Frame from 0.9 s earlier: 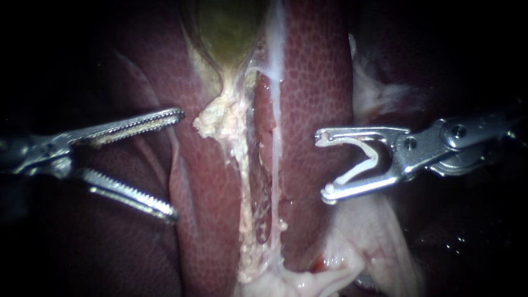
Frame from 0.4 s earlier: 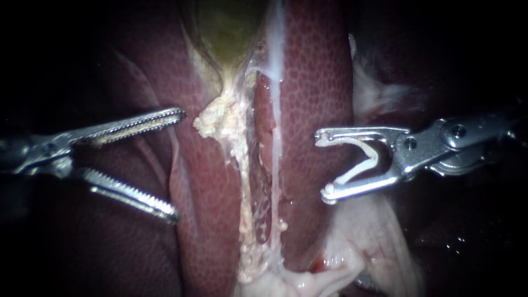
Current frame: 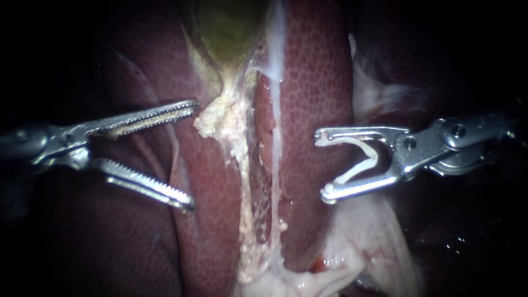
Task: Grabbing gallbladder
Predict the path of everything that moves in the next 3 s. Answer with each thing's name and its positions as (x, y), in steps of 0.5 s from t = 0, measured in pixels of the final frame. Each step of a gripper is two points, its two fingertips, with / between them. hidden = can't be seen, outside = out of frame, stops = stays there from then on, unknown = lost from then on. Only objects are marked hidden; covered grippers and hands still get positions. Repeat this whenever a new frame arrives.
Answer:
green gallbladder with pale neck: (229, 56) (230, 56) (233, 54) (232, 53) (227, 51) (222, 49) (218, 47)
left gripper: (196, 106)/(192, 205) (219, 99)/(220, 188) (235, 116)/(241, 145) (231, 111)/(235, 122) (213, 99)/(216, 110) (194, 87)/(197, 97) (176, 75)/(177, 85)

